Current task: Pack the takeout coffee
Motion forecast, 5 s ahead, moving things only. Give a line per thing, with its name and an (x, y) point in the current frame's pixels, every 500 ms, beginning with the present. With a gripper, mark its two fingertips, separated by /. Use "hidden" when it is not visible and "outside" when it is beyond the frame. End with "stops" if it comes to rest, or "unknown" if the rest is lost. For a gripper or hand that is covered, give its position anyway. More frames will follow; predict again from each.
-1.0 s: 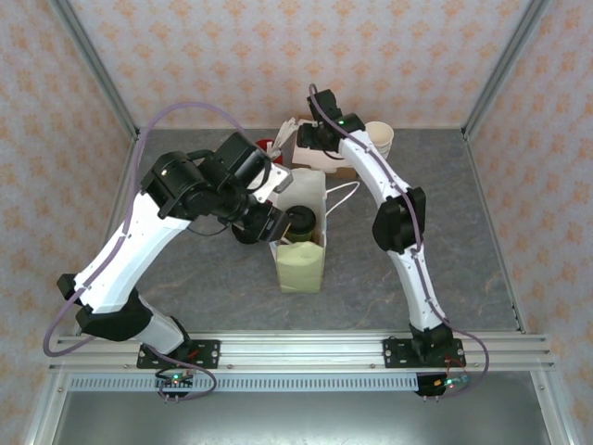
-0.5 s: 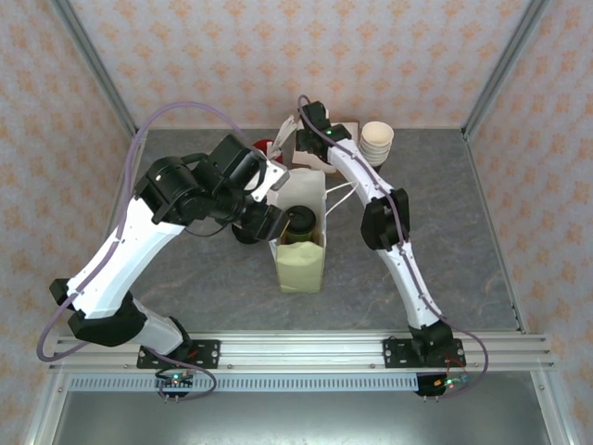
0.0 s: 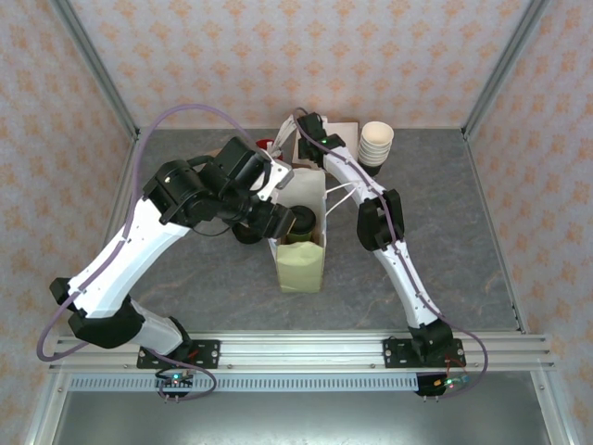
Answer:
white paper napkin: (325, 146) (325, 146) (325, 146) (325, 145) (325, 143) (321, 132) (318, 121) (314, 93) (300, 78) (258, 154) (268, 169)
robot's left gripper: (268, 210)/(287, 221) (253, 201)/(280, 215) (248, 198)/(276, 212) (249, 197)/(277, 211) (249, 198)/(278, 211) (249, 198)/(278, 211) (246, 198)/(275, 212) (231, 192)/(264, 204) (203, 188)/(242, 194) (199, 192)/(237, 195) (199, 196)/(236, 200)
robot's right gripper: (306, 149)/(325, 148) (316, 144)/(336, 145) (317, 147)/(337, 149) (318, 149)/(336, 150) (322, 150)/(330, 150) (321, 147)/(326, 147) (322, 120)/(323, 120) (324, 92)/(324, 92) (323, 82)/(323, 82) (283, 157)/(283, 157) (298, 183)/(298, 183)

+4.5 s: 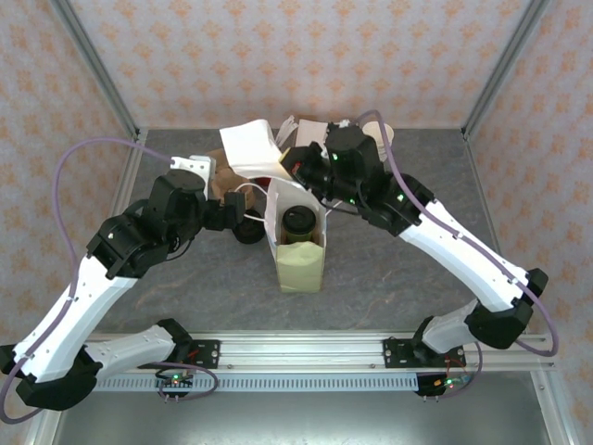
white paper napkin: (258, 154) (268, 169) (279, 185) (289, 190) (292, 192) (293, 211) (295, 216) stops
robot's left gripper: (199, 192)/(237, 196) (199, 196)/(236, 200) (198, 196)/(236, 200) (194, 197)/(232, 200) (191, 200)/(229, 203) (189, 201)/(227, 205) (188, 201)/(227, 205) (162, 184)/(207, 182) (137, 208)/(175, 196) (152, 222)/(185, 210) (171, 212)/(203, 205)
robot's right gripper: (283, 158)/(283, 158) (298, 184)/(298, 184) (299, 198)/(299, 198) (302, 208)/(302, 208) (302, 214)/(304, 214) (290, 204)/(302, 206) (293, 185)/(309, 187) (387, 147)/(417, 156) (411, 183)/(447, 197) (407, 197)/(439, 207) (401, 204)/(433, 212)

